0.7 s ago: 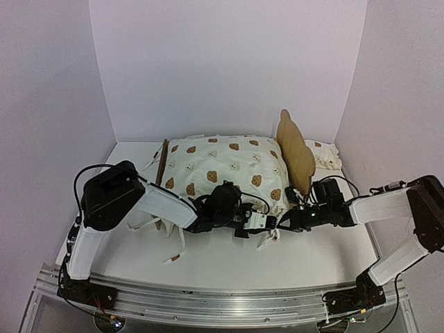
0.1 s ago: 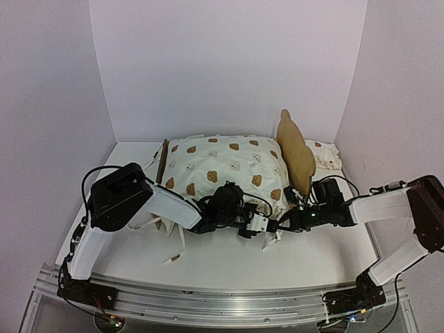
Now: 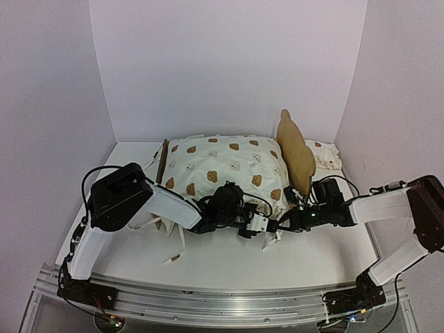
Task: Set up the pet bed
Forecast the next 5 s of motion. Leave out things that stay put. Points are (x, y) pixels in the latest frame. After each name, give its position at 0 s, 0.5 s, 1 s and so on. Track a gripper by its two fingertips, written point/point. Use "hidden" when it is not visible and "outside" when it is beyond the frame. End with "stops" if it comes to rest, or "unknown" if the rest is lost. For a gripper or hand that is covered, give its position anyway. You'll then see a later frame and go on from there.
robot's left gripper: (274, 223)/(273, 227) (273, 225)/(273, 225) (272, 223)/(272, 223) (272, 222)/(272, 222) (271, 224)/(271, 224) (261, 225)/(261, 225) (245, 235)/(245, 235) (235, 240)/(235, 240) (233, 245)/(230, 257) (219, 207)/(217, 227) (144, 138)/(158, 144)
robot's right gripper: (274, 225)/(274, 225) (275, 225)/(277, 226) (293, 225)/(302, 228) (274, 238)/(285, 243) (270, 240)/(272, 242) (317, 211)/(317, 212) (329, 191)/(330, 191) (324, 195)/(325, 195) (316, 229)/(329, 233) (326, 216)/(343, 221) (328, 140)/(344, 148)

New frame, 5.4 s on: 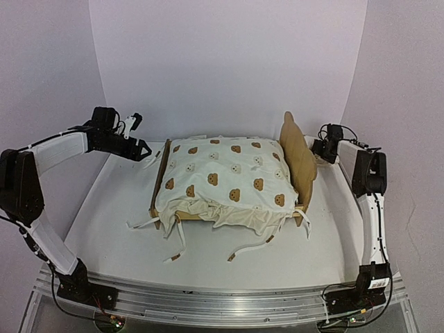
small ruffled bear-print pillow: (316, 151) (309, 144) (276, 161) (243, 178) (235, 171) (227, 165) (226, 161) (259, 145) (273, 152) stops
robot's left gripper: (135, 148)/(151, 152) (138, 153)/(153, 156) (147, 135)/(159, 139) (207, 131)/(208, 138) (218, 150)/(218, 150) (211, 146)/(211, 146) (211, 145)/(211, 145) (184, 107)/(195, 113) (183, 124)/(194, 133) (182, 129)/(193, 138) (143, 135)/(159, 138)
robot's right gripper: (313, 150)/(327, 157) (325, 143)/(326, 144) (328, 56)/(329, 56) (246, 157)/(246, 155) (242, 165)/(244, 148) (226, 183)/(248, 156) (234, 162)/(235, 161) (270, 140)/(270, 139) (281, 147)/(281, 147) (267, 143)/(286, 140) (341, 115)/(369, 119)

